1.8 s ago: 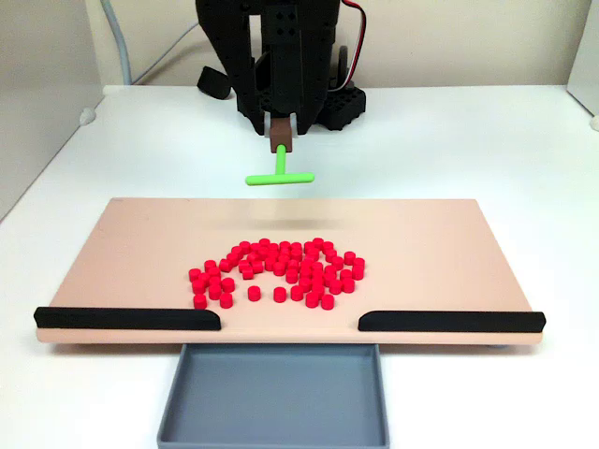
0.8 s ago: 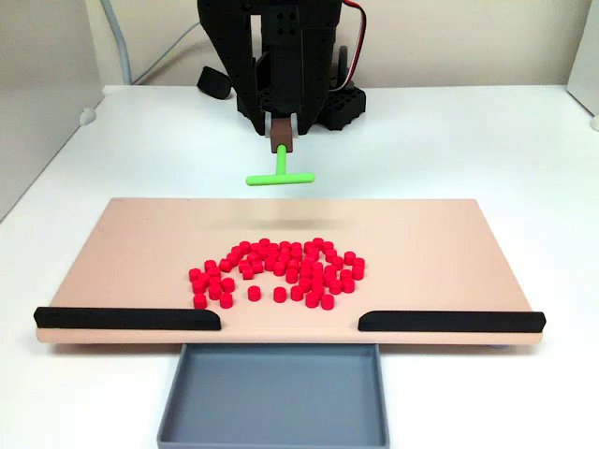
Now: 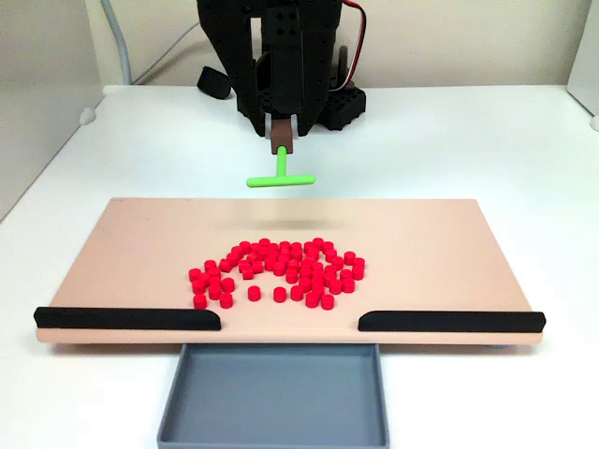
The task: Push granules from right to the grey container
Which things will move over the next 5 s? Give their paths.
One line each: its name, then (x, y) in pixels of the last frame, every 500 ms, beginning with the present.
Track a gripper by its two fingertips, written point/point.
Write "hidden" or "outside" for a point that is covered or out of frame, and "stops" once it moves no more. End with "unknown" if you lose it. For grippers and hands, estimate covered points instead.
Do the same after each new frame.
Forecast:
green T-shaped pusher with brown handle: (282, 157) (282, 157) (233, 160) (193, 172) (170, 186) (158, 201) (148, 209) (136, 226) (128, 235) (137, 248) (139, 255)
gripper: (267, 128)/(280, 128) (264, 128)/(278, 128) (210, 131)/(223, 130) (164, 146)/(177, 143) (134, 168)/(147, 163) (111, 186)/(123, 180) (101, 197)/(110, 190) (85, 216)/(95, 208) (75, 227)/(85, 219) (89, 239)/(99, 231) (87, 244)/(96, 236)

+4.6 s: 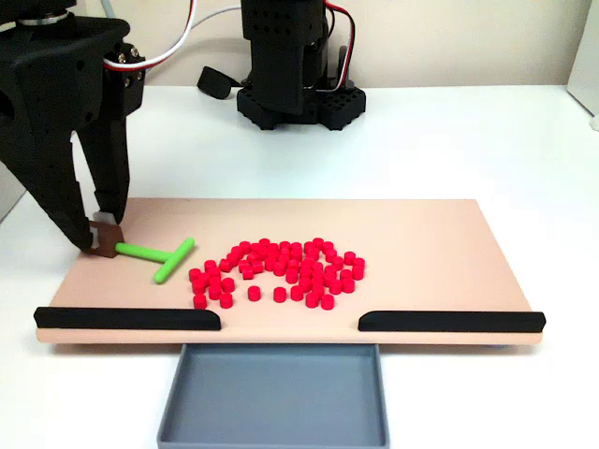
green T-shaped pusher with brown handle: (139, 252) (139, 256) (139, 263) (146, 266) (149, 269) (150, 273) (156, 275) (162, 277) (167, 278) (173, 280) (177, 281)
gripper: (87, 242)/(96, 234) (86, 248)/(96, 240) (86, 256)/(96, 248) (95, 262)/(104, 253) (96, 265)/(105, 256) (98, 271)/(107, 262) (109, 275)/(117, 266) (113, 278)/(121, 268) (117, 279)/(125, 270) (125, 282)/(133, 272) (128, 283)/(136, 273)

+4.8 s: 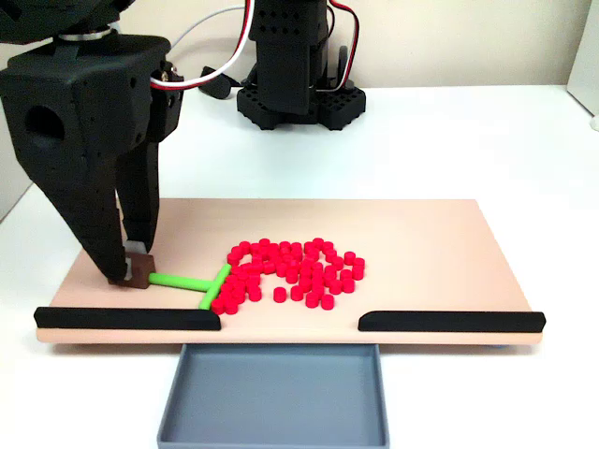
green T-shaped pusher with brown handle: (176, 281) (179, 282) (183, 283) (188, 283) (193, 284) (197, 286) (201, 288) (205, 289) (208, 290) (212, 287) (188, 240)
gripper: (128, 283)/(136, 273) (129, 283)/(137, 273) (133, 282)/(142, 273) (140, 282)/(149, 273) (147, 283)/(156, 274) (151, 284)/(160, 274) (156, 285)/(166, 276) (159, 284)/(168, 275) (162, 285)/(171, 276) (163, 280)/(172, 271) (129, 234)/(140, 227)

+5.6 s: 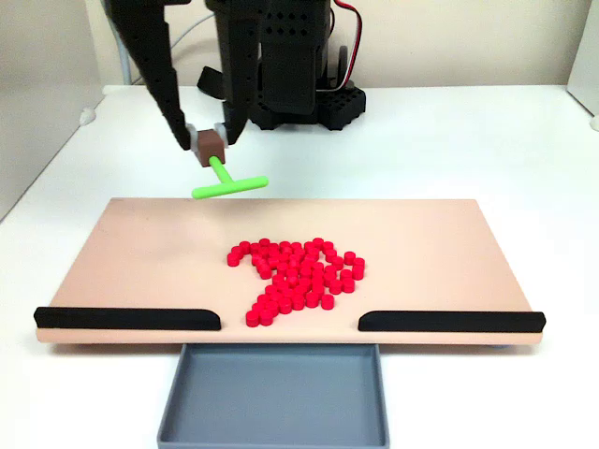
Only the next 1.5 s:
green T-shaped pusher with brown handle: (221, 168) (275, 140) (295, 142) (295, 148)
gripper: (191, 141)/(206, 140) (268, 113)/(282, 114) (281, 116)/(295, 117) (281, 120)/(295, 120)

